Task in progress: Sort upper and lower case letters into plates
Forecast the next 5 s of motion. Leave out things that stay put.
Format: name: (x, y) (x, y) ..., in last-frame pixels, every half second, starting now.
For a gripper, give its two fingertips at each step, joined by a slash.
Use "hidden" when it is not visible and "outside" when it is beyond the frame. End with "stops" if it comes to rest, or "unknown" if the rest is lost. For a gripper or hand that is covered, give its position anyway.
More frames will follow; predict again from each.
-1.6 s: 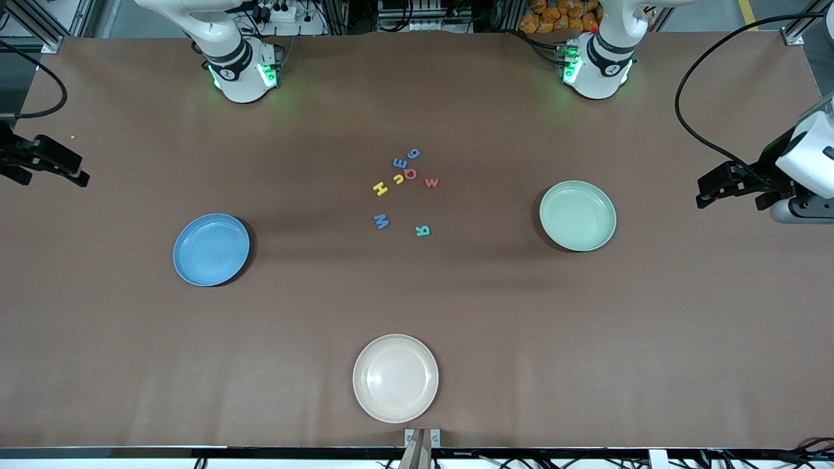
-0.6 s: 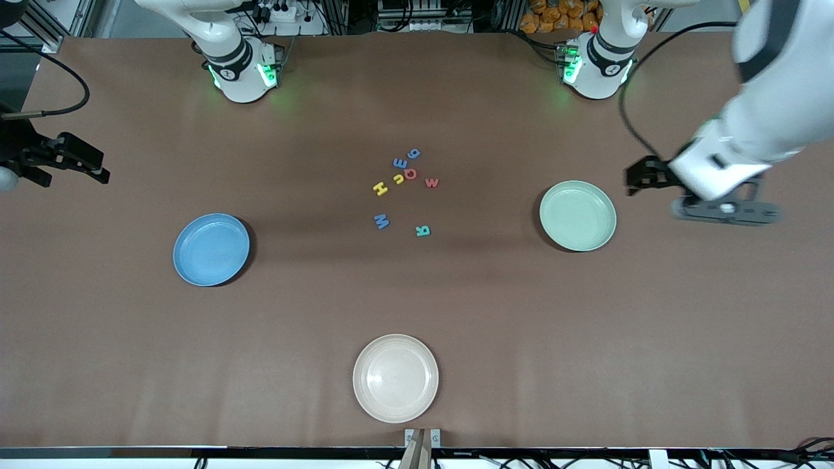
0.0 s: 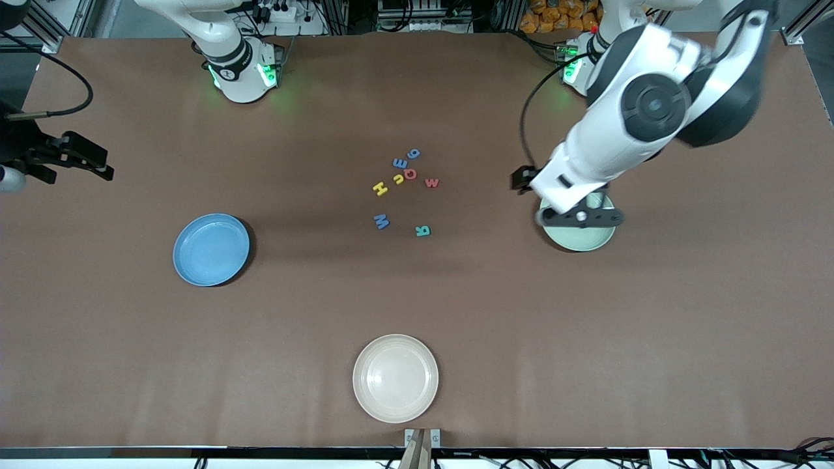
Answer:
robot's left gripper: (518, 192)/(564, 192) (459, 209)/(499, 205) (449, 215)/(489, 208) (427, 222)/(463, 212) (418, 228)/(454, 220) (404, 231)/(437, 224) (400, 237)/(433, 231) (409, 238)/(440, 231) (409, 237)/(439, 230) (413, 237)/(433, 231) (414, 236)/(431, 231)
robot's right gripper: (59, 179)/(111, 176) (109, 200)/(159, 192) (122, 204)/(171, 196) (127, 207)/(175, 200) (131, 209)/(179, 202) (135, 209)/(182, 201) (127, 214)/(174, 208) (127, 219)/(173, 213) (129, 220)/(175, 214) (135, 222)/(180, 217) (151, 220)/(196, 215)

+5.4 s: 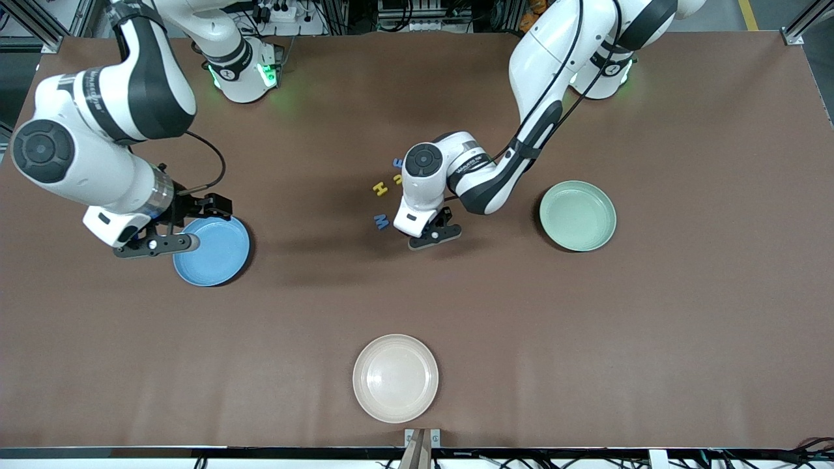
robot's left gripper: (417, 236)/(429, 232) (421, 237)/(433, 233) (464, 245)/(478, 243) (516, 243)/(532, 243) (548, 234)/(563, 234) (565, 223)/(579, 224) (567, 215)/(582, 216) (558, 214)/(592, 216) (559, 222)/(594, 223) (557, 226)/(592, 228) (557, 234)/(593, 236)
robot's right gripper: (183, 222)/(226, 216) (201, 224)/(243, 218) (216, 223)/(257, 215) (303, 215)/(340, 197) (382, 196)/(403, 173) (414, 200)/(421, 178) (430, 195)/(433, 174) (432, 190)/(434, 170) (431, 191)/(432, 171) (430, 192)/(431, 173) (430, 189)/(431, 179)

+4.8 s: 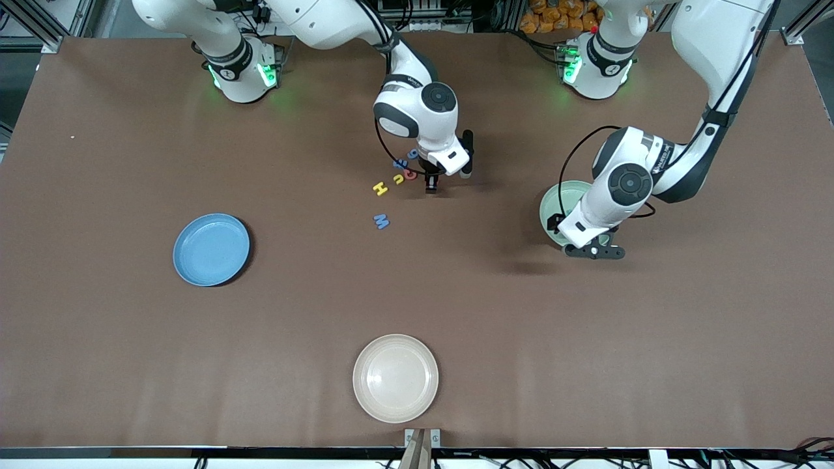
robot's left gripper: (556, 232)/(592, 233) (557, 236)/(593, 237) (556, 236)/(592, 237) (522, 231)/(558, 231) (445, 227)/(480, 223) (397, 221)/(431, 214) (374, 224)/(406, 213) (371, 237)/(399, 222) (367, 231)/(395, 217) (372, 228)/(386, 221) (374, 227)/(386, 221)
robot's right gripper: (429, 192)/(431, 175) (425, 187)/(426, 179) (385, 197)/(389, 188) (238, 218)/(248, 211) (186, 221)/(196, 218) (203, 234)/(213, 233) (204, 240)/(222, 237) (146, 238)/(188, 232) (139, 222)/(182, 214) (149, 214)/(191, 208) (172, 208)/(213, 207)

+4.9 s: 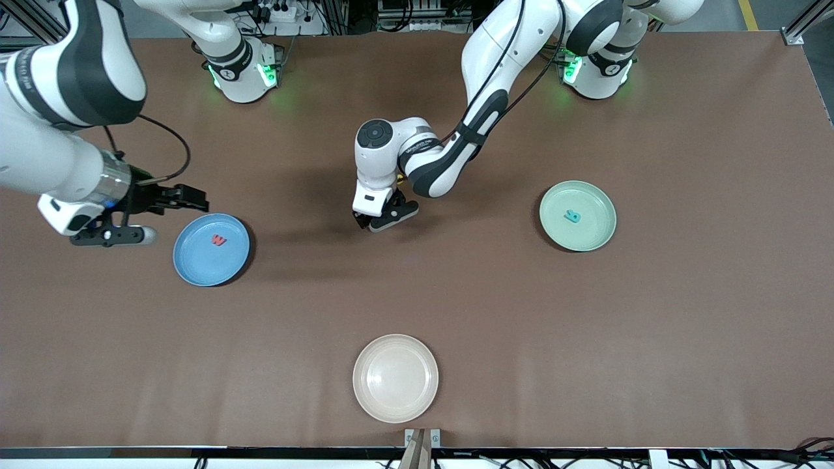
robot's left gripper: (373, 227)/(385, 222) (383, 230)/(396, 224) (401, 235)/(413, 230) (450, 231)/(463, 228) (507, 232)/(521, 231) (550, 219)/(563, 220) (555, 210)/(576, 211) (540, 211)/(575, 212) (517, 213)/(552, 210) (522, 218)/(556, 214) (523, 221)/(557, 218)
robot's right gripper: (165, 210)/(206, 207) (202, 200)/(242, 202) (235, 191)/(274, 199) (291, 179)/(327, 192) (341, 169)/(373, 186) (375, 158)/(399, 176) (383, 166)/(401, 183) (385, 173)/(401, 188) stops

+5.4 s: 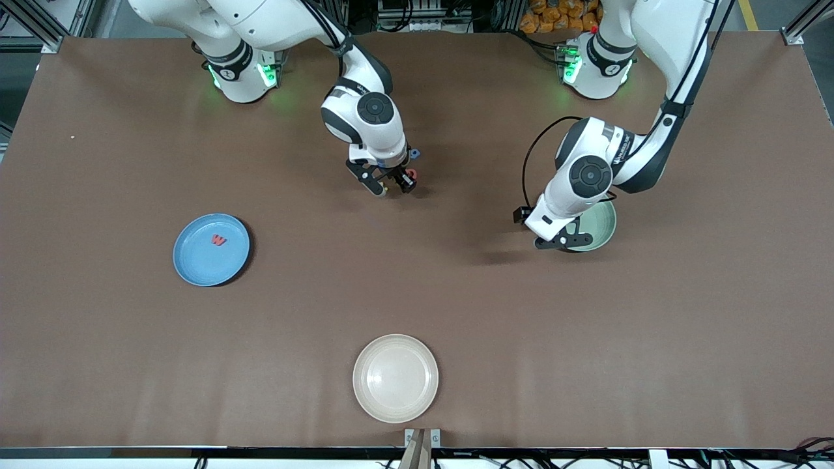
yellow letter u: hidden hidden (397, 179) (397, 179) (397, 180) hidden hidden hidden hidden (224, 251) (224, 251)
robot's left gripper: (523, 222)/(557, 219) (522, 224)/(556, 221) (522, 224)/(556, 221) (522, 224)/(556, 221) (521, 225)/(556, 222) (508, 227)/(542, 223) (420, 210)/(456, 210) (380, 188)/(415, 194) (372, 183)/(403, 194) (367, 176)/(395, 191) (371, 179)/(395, 196)
robot's right gripper: (391, 178)/(404, 190) (393, 176)/(406, 188) (393, 175)/(405, 185) (397, 178)/(403, 184) (394, 183)/(400, 188) (357, 212)/(363, 217) (294, 238)/(301, 242) (215, 247)/(224, 250) (198, 249)/(212, 253) (193, 242)/(218, 249) (186, 221)/(224, 228)

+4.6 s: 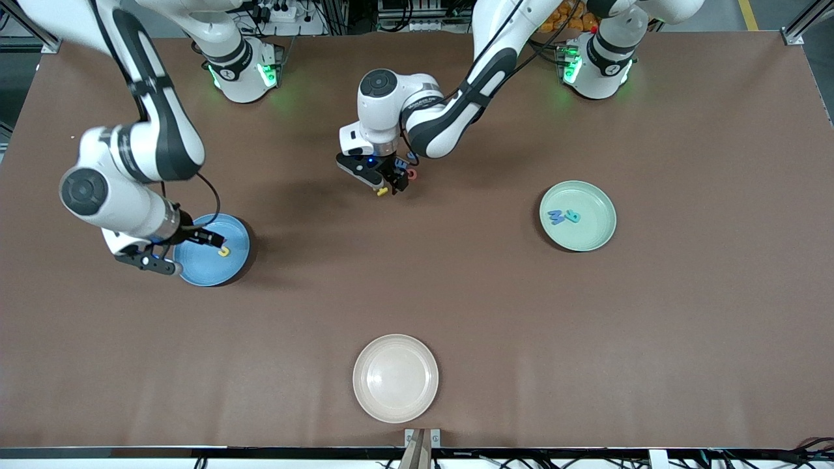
yellow letter H: (379, 189) (379, 189) (379, 189) (380, 190) (382, 191) (400, 197) (424, 205) hidden hidden hidden hidden
robot's left gripper: (366, 175)/(393, 191) (372, 179)/(396, 196) (374, 180)/(397, 197) (374, 186)/(389, 196) (376, 188)/(385, 194) (393, 192)/(402, 197) (442, 207)/(451, 214) (500, 207)/(510, 213) (543, 208)/(554, 214) (556, 207)/(569, 214) (557, 205)/(588, 221)
robot's right gripper: (191, 236)/(218, 244) (189, 217)/(230, 222) (203, 207)/(247, 209) (228, 197)/(272, 196) (250, 186)/(295, 186) (278, 174)/(323, 175) (303, 160)/(347, 161) (334, 151)/(376, 154) (362, 142)/(401, 148) (388, 126)/(423, 135) (393, 134)/(424, 145)

